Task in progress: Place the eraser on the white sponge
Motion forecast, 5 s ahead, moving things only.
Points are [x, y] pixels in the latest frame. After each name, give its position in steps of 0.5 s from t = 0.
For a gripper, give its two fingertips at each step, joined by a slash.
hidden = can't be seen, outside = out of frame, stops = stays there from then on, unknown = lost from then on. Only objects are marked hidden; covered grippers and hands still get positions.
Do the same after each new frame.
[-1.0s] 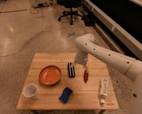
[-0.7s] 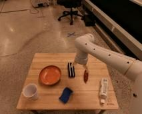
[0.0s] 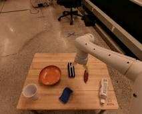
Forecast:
black and white striped eraser: [71, 70] [71, 70] [71, 70] [71, 70] [71, 70] [71, 70] [71, 70] [72, 70] [73, 71] [72, 78] [72, 81]
robot's right gripper: [85, 71]/[70, 67] [85, 71]/[70, 67] [85, 71]/[70, 67] [83, 68]/[68, 65] [80, 66]/[66, 65] [78, 67]/[65, 66] [77, 68]/[64, 68] [73, 70]/[68, 70] [71, 69]/[70, 69] [71, 75]/[70, 75] [69, 79]/[68, 79]

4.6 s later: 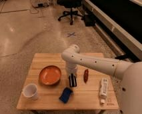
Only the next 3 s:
black and white striped eraser: [72, 79] [71, 81] [70, 84] [67, 91] [65, 96] [67, 94] [67, 94]
robot's right gripper: [71, 77]/[70, 77] [69, 79]/[68, 79] [68, 82]/[67, 82] [66, 88]/[62, 89] [68, 91]/[55, 94] [72, 88]/[57, 92] [73, 86]/[58, 90]

